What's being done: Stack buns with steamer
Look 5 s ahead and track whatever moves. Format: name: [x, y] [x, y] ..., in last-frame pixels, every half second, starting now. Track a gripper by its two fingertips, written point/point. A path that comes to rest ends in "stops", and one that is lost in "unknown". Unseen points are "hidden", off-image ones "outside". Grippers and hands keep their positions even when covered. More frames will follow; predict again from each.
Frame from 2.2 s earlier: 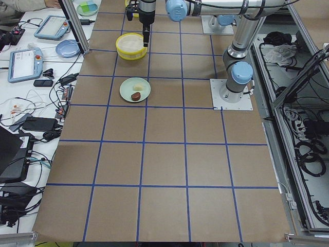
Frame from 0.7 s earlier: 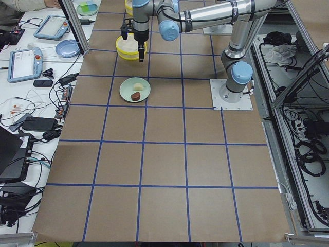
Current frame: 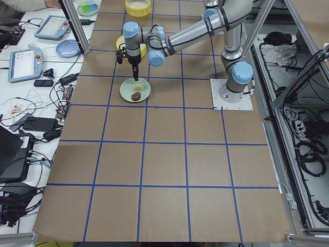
pale yellow bun: [138, 87] [136, 85] [134, 83] hidden hidden hidden hidden hidden [132, 50] hidden hidden
yellow steamer tier: [138, 7] [138, 7] [138, 7] [139, 7] [139, 7] [140, 6] [139, 3] [138, 1] [136, 1] [132, 13] [130, 23]
robot's left gripper: [136, 83]/[136, 73] [136, 90]/[136, 80] [134, 87]/[134, 84] [124, 69]/[124, 68] [122, 47]/[122, 46] [127, 46]/[126, 46] [130, 49]/[130, 48] [131, 51]/[128, 40] [126, 48]/[123, 36] [122, 69]/[121, 58] [131, 88]/[129, 78]
robot's right gripper: outside outside outside [142, 3]/outside [143, 3]/[143, 2] outside outside outside outside [138, 5]/[139, 5] [138, 20]/[139, 20]

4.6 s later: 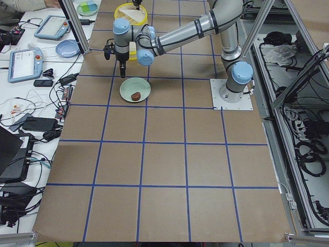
brown bun: [136, 96] [136, 96] [136, 96] [135, 96] [134, 95] [132, 91] [129, 84] [125, 78] [126, 65] [127, 52] [128, 41]
yellow steamer tier: [131, 16] [130, 26] [130, 32] [130, 37] stops
robot's left gripper: [123, 75]/[123, 65] [134, 91]/[131, 81] [138, 98]/[133, 89] [138, 99]/[133, 91] [136, 97]/[135, 95] [131, 92]/[130, 90] [127, 82]/[127, 81] [126, 80]/[126, 79] [125, 78]/[124, 77] [124, 58]/[124, 57] [128, 42]/[127, 40]
robot's right gripper: [138, 10]/[139, 9] [138, 22]/[139, 22] [139, 28]/[139, 27] [138, 30]/[139, 29] [138, 31]/[139, 31] [138, 32]/[139, 32] [138, 32]/[139, 32] [138, 33]/[139, 32] [134, 27]/[140, 23] [147, 2]/outside outside

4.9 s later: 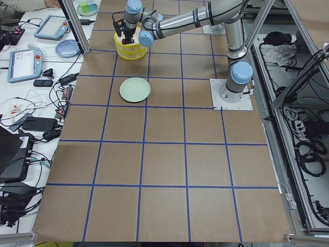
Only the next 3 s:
brown bun: [127, 41] [131, 38] [133, 40] stops
robot's left gripper: [127, 44]/[127, 42] [131, 39]/[131, 37] [134, 40]/[130, 31] [134, 42]/[129, 31] [134, 51]/[133, 41] [148, 48]/[147, 39] [154, 42]/[152, 32]

